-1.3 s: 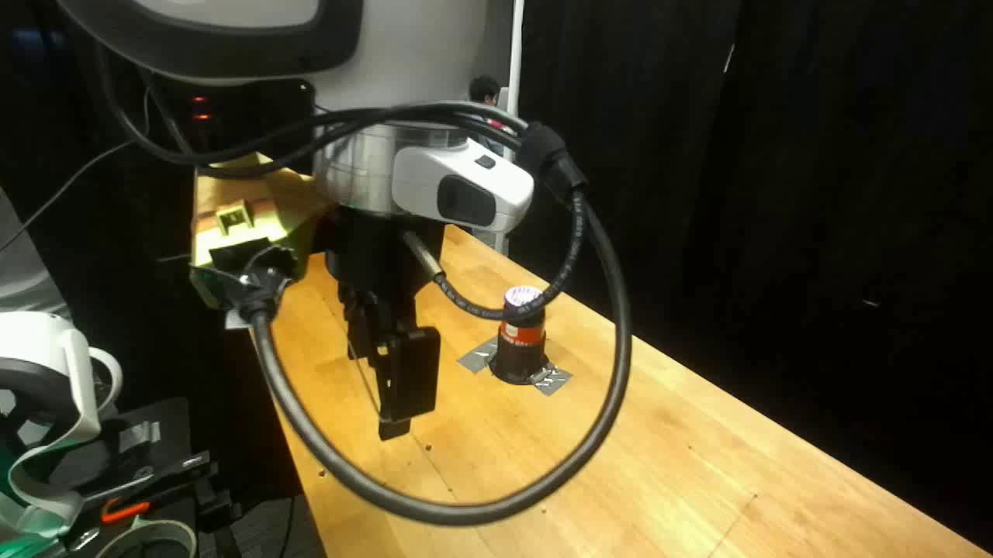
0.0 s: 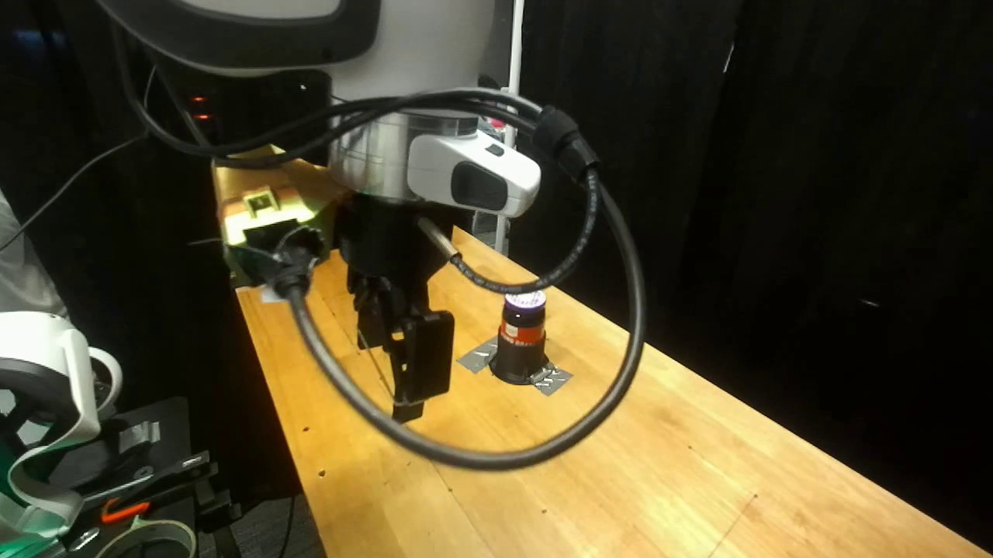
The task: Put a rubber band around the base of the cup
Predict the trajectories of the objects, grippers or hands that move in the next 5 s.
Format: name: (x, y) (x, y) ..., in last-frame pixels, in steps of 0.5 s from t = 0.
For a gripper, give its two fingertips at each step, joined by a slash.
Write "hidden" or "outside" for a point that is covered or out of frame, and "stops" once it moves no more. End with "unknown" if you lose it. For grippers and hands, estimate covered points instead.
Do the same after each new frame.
thin rubber band: (383, 372) (445, 323) (507, 275) (522, 278) (530, 290) (538, 301) (529, 307) (521, 314) (516, 323) (511, 331) (511, 349)
gripper: (406, 418)/(370, 350) (493, 344)/(444, 305) (537, 292)/(489, 268) (559, 289)/(515, 268) (567, 305)/(524, 284) (561, 321)/(520, 298) (548, 326)/(507, 301) (539, 335)/(498, 308) (529, 351)/(488, 321) (528, 356)/(487, 326) (514, 364)/(490, 345)

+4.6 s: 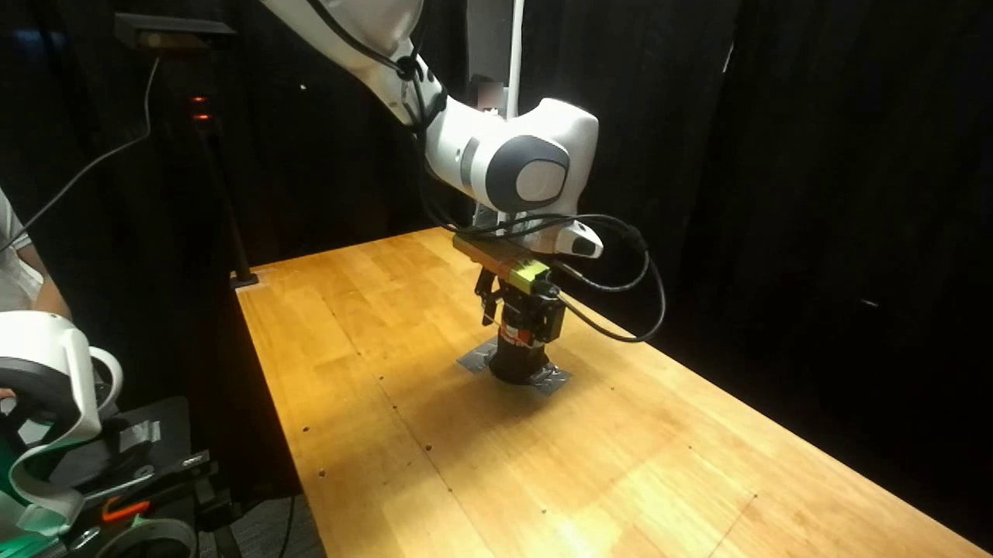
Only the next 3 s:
thin rubber band: (511, 333) (511, 352) (515, 360) hidden hidden hidden hidden
gripper: (528, 356)/(488, 327) (510, 369)/(490, 354) (503, 388)/(503, 388) (505, 386)/(505, 385) (507, 360)/(506, 359) (509, 355)/(509, 354) (503, 340)/(502, 339)

